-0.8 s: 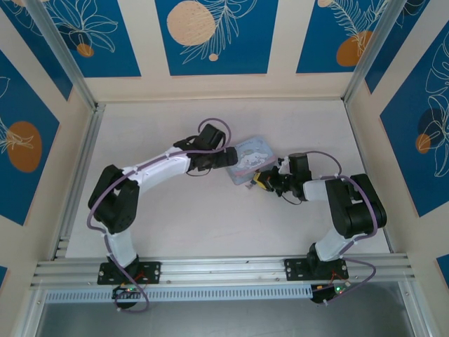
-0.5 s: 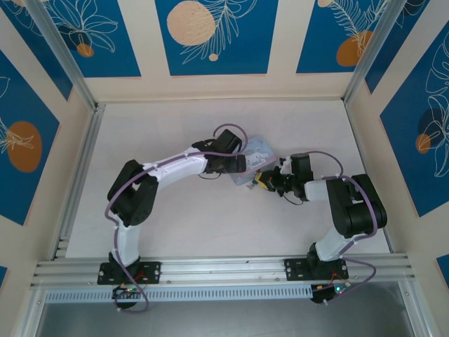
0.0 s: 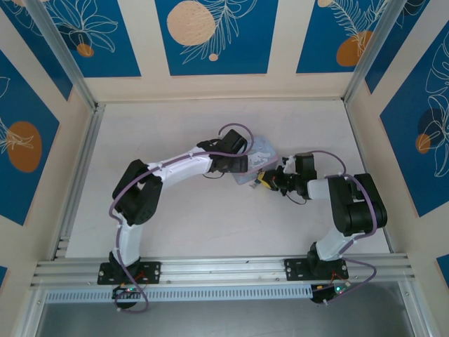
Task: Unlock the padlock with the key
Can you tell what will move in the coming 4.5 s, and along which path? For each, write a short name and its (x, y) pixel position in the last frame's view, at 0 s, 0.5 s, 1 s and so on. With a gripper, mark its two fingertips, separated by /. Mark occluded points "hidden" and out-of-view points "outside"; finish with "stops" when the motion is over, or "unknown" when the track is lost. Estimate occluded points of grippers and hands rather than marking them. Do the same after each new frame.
light blue cartoon tin box: (253, 160) (255, 156) (257, 152) (259, 151) (260, 150) (257, 150) (252, 153) stops
small teal padlock: (257, 181) (266, 171) (270, 162) (272, 160) (276, 159) stops
small silver key: (253, 185) (263, 176) (267, 166) (270, 165) stops
robot's left gripper: (220, 165)/(241, 166) (227, 164)/(247, 164) (229, 163)/(248, 163) (231, 162)/(250, 162) (233, 160)/(252, 160) (231, 159)/(250, 160) (207, 162)/(231, 165) (145, 155)/(173, 155) (122, 169)/(148, 168) (130, 163)/(154, 163)
robot's right gripper: (261, 178)/(261, 179) (269, 169)/(269, 169) (272, 157)/(272, 157) (276, 156)/(276, 156) (278, 151)/(278, 151) (276, 163)/(277, 164) (263, 154)/(278, 168) (300, 151)/(321, 163) (298, 160)/(321, 167) (286, 157)/(309, 158)

